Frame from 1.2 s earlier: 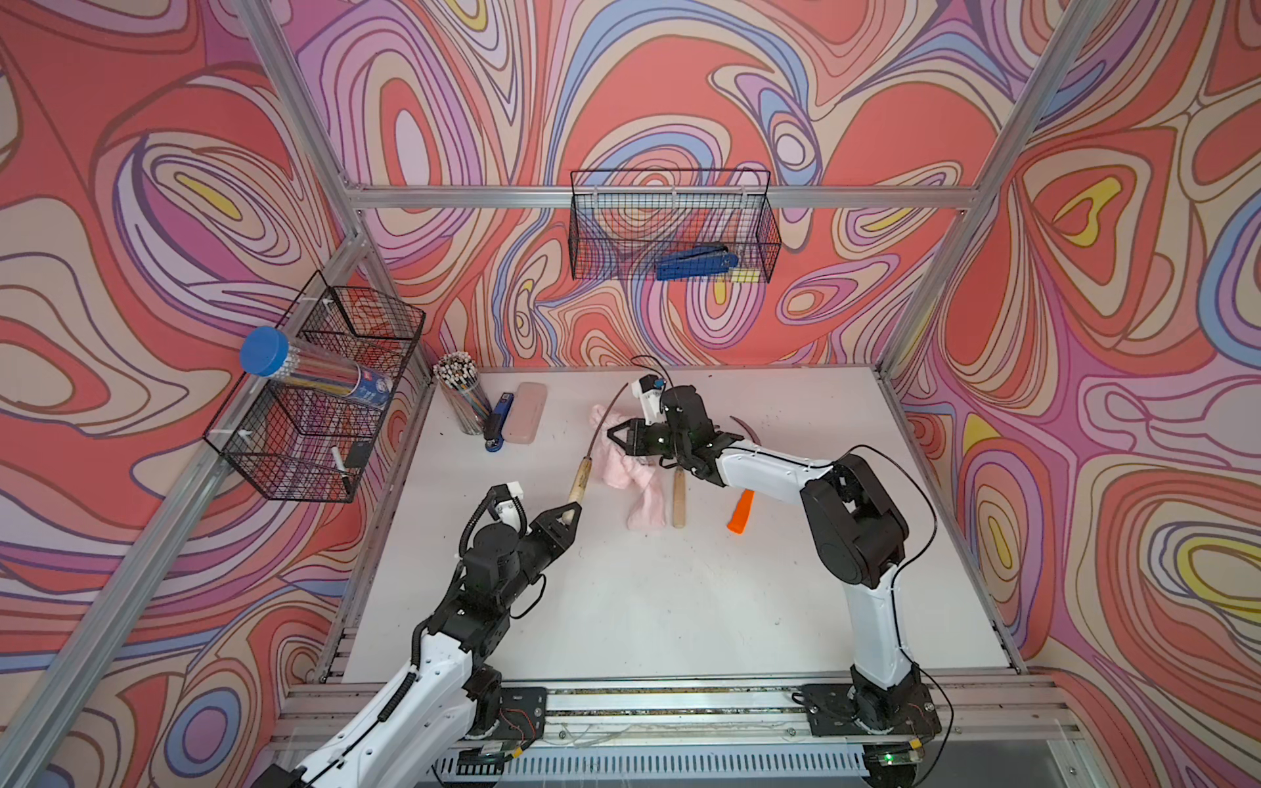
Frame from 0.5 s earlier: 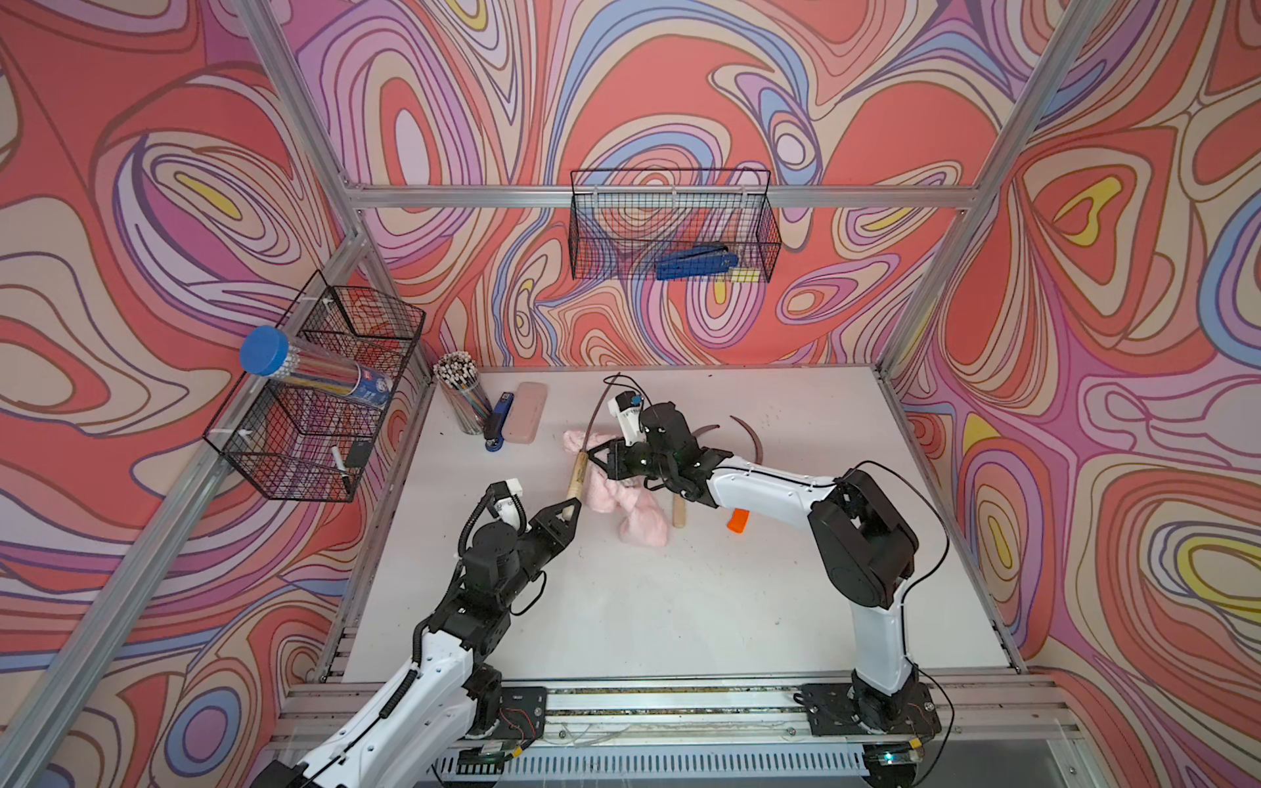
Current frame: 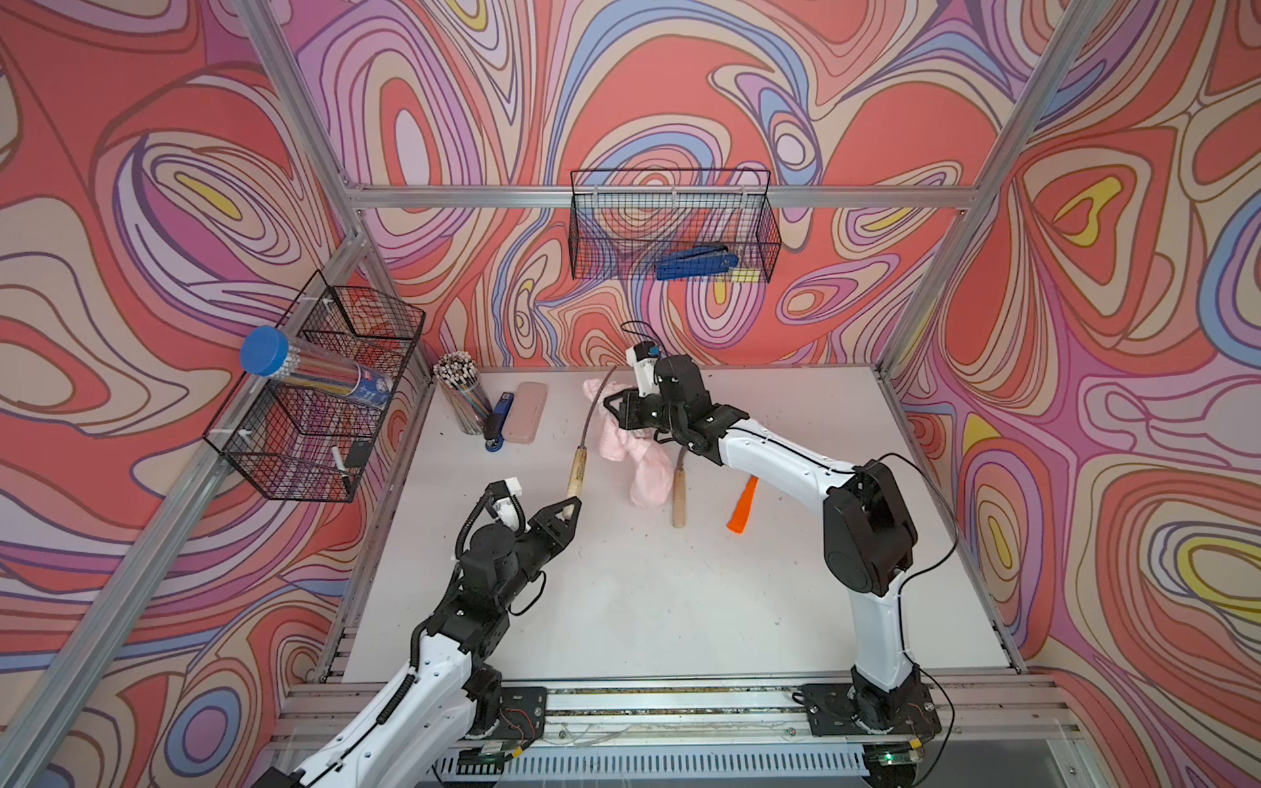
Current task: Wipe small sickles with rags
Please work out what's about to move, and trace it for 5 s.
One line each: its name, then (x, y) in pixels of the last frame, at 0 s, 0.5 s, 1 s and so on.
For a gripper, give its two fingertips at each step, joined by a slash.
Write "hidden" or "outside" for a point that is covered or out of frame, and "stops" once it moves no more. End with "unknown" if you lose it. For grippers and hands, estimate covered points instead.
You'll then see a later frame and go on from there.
small sickle with wooden handle: (585, 445) (582, 446) (580, 447) (583, 447) (581, 453) (576, 461) (591, 469) (594, 475) (608, 469) stops
pink rag: (634, 445) (622, 486) (622, 495) (648, 427) (666, 410) (753, 403) (839, 461) (843, 478) stops
robot's left gripper: (572, 506)/(578, 501) (572, 509)/(577, 504) (570, 508)/(575, 503) (570, 508)/(575, 503) (568, 513)/(574, 508) (556, 519)/(564, 513) (576, 514)/(587, 511) (583, 514)/(594, 512) (601, 501)/(612, 500) (608, 502)/(618, 501) (605, 507)/(626, 504)
robot's right gripper: (605, 401)/(610, 401) (598, 434)/(602, 433) (582, 461)/(587, 459) (626, 384)/(630, 384) (657, 365)/(662, 365) (750, 343)/(756, 344) (862, 402)/(867, 406) (850, 424)/(855, 427) (843, 422)/(848, 425) stops

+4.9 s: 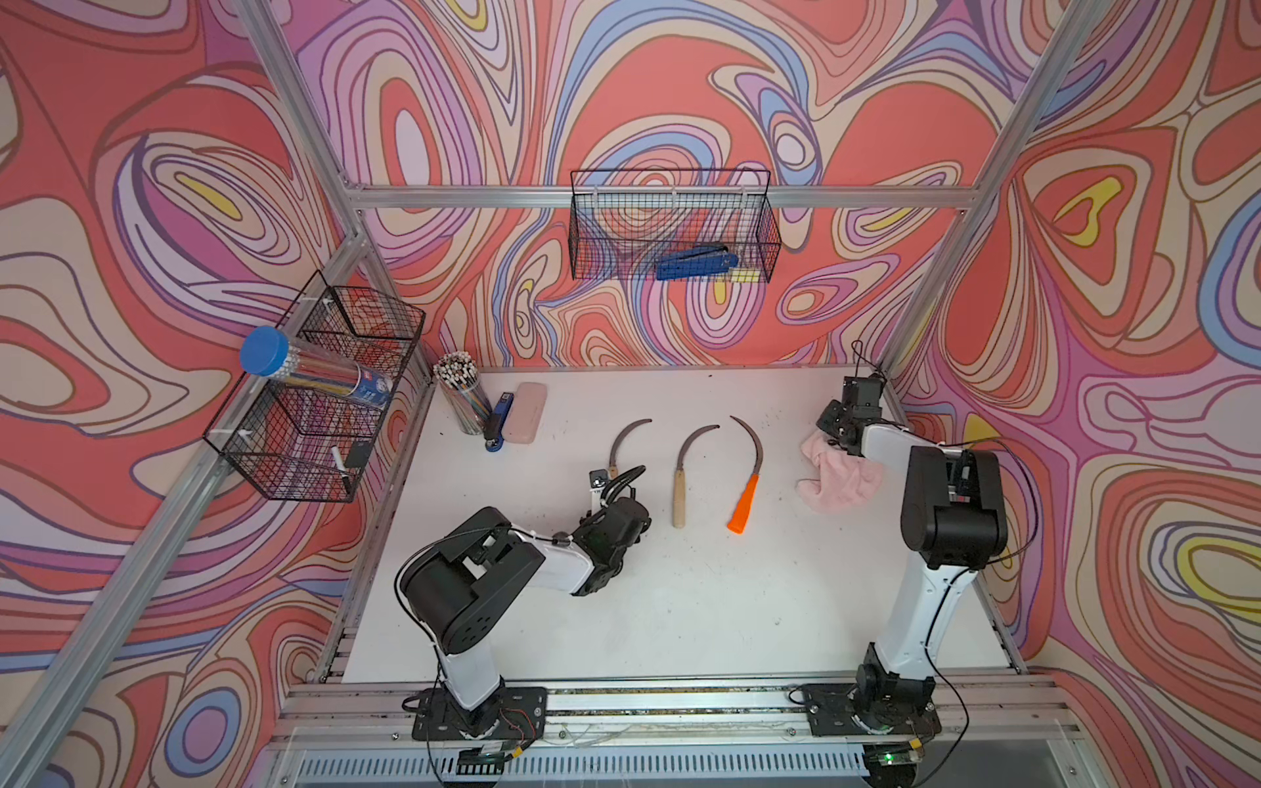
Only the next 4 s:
robot's left gripper: (607, 508)/(623, 505) (589, 504)/(634, 494) (555, 484)/(605, 468) (491, 457)/(544, 439) (477, 490)/(524, 487) (468, 473)/(517, 466) (478, 479)/(526, 475) stops
robot's right gripper: (837, 419)/(842, 422) (833, 421)/(838, 424) (811, 424)/(846, 446) (839, 449)/(882, 470) (802, 456)/(845, 461) stops

